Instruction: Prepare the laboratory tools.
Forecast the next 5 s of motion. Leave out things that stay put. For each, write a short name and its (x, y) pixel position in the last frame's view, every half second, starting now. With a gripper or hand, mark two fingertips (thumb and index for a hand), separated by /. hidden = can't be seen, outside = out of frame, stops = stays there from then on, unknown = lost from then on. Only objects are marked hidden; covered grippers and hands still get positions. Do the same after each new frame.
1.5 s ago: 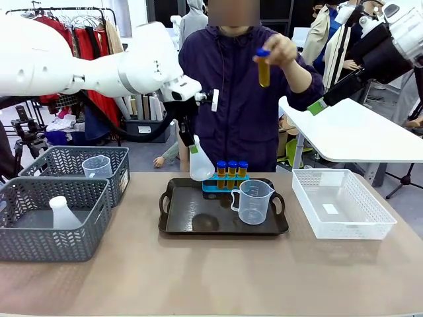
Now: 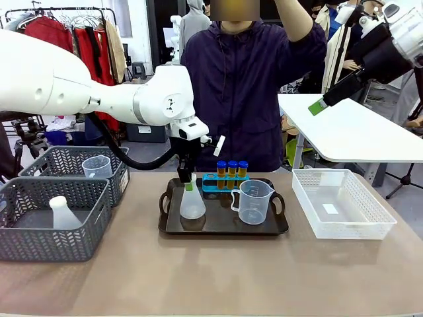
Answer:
blue-capped test tube with yellow liquid: (235, 3) (235, 3) (236, 22) (224, 74) (212, 128) (211, 162) (211, 174) stops
hand on the left: (189, 168)/(185, 174) (188, 168)/(184, 174) (188, 168)/(184, 174) (191, 171)/(187, 176) (193, 172)/(189, 177) (194, 171)/(190, 177) (196, 170)/(192, 176) (200, 172)/(196, 178) (201, 174)/(197, 179) (198, 174)/(194, 179) (196, 155)/(195, 162)
hand on the right: outside outside (243, 13)/(230, 7) (226, 64)/(218, 61) (213, 120)/(206, 115) (213, 154)/(206, 152) (217, 159)/(210, 158) (251, 157)/(248, 157) (282, 172)/(287, 176) (279, 174)/(283, 178) outside
robot's left gripper: (191, 190)/(193, 184) (190, 192)/(193, 186) (189, 193)/(194, 181) (186, 175)/(192, 159) (180, 153)/(184, 136) (176, 141)/(179, 124) (179, 144)/(182, 127) (179, 143)/(182, 126) (179, 143)/(182, 126) (169, 126)/(171, 111) (136, 92)/(135, 77)

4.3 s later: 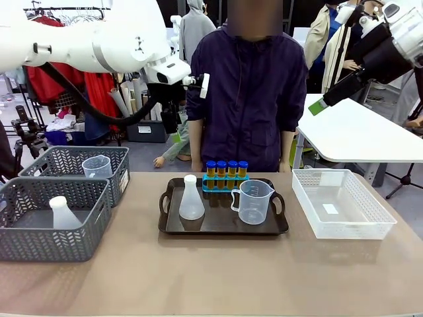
hand on the left: (201, 174)/(197, 180) (196, 164)/(194, 170) (196, 151)/(195, 157) outside outside outside outside outside outside outside outside
robot's left gripper: (177, 140)/(179, 123) (150, 102)/(150, 88) (117, 83)/(114, 70) (99, 77)/(98, 68) (107, 92)/(110, 84) (112, 96)/(116, 88) stops

